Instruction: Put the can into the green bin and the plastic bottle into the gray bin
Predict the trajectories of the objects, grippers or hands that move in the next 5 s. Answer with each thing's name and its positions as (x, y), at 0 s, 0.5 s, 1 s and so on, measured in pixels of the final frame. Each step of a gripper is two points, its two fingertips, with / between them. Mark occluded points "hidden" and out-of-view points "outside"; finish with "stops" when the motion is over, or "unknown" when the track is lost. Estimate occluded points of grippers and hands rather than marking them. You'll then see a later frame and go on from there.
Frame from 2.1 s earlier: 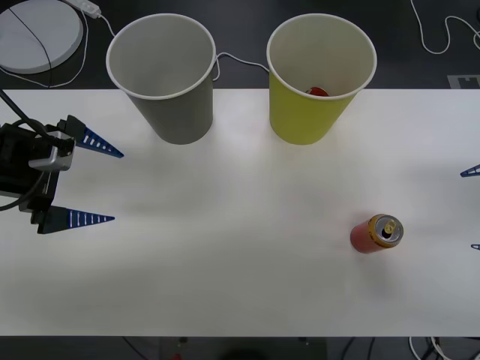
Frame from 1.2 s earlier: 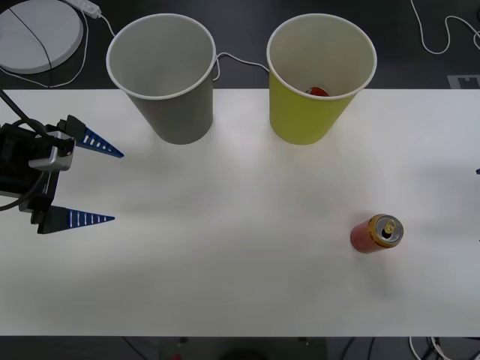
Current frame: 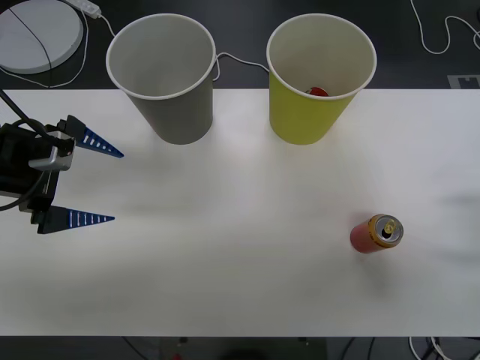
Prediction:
red and gold soda can: (377, 233) (377, 233) (377, 233) (377, 233) (377, 233) (377, 233) (377, 233) (371, 231) (379, 223) (401, 215) (420, 204)
right gripper: outside outside outside (421, 226)/(403, 272) (398, 220)/(377, 262) (377, 213)/(354, 254) (367, 209)/(345, 246) (361, 220)/(351, 237) (368, 215)/(359, 232) (386, 206)/(380, 227) (405, 194)/(400, 218)

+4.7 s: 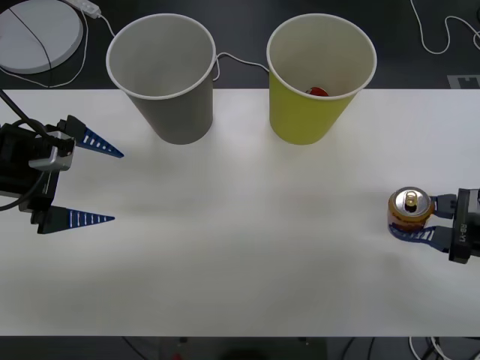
red and gold soda can: (410, 211) (425, 200) (442, 167) (448, 125) (411, 85) (367, 52) (350, 61) (334, 72) (319, 83) (304, 83) (294, 85)
right gripper: (395, 203)/(389, 225) (410, 189)/(406, 215) (425, 159)/(422, 185) (429, 122)/(425, 146) (392, 87)/(388, 108) (353, 57)/(348, 75) (347, 40)/(337, 66) (343, 24)/(329, 59) (339, 7)/(320, 52) (369, 24)/(352, 73) (395, 46)/(383, 102)

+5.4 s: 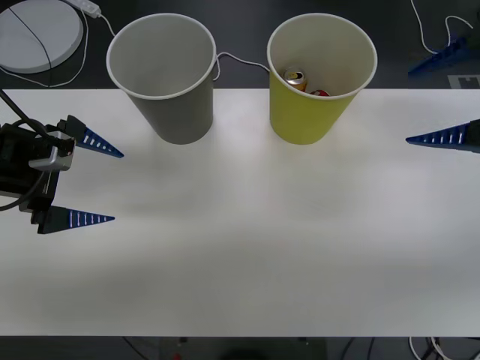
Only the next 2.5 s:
right gripper: (408, 74)/(406, 139) (414, 102)/(414, 167) (420, 129)/(423, 194) (425, 155)/(430, 219) (415, 159)/(418, 221) (407, 161)/(409, 222)

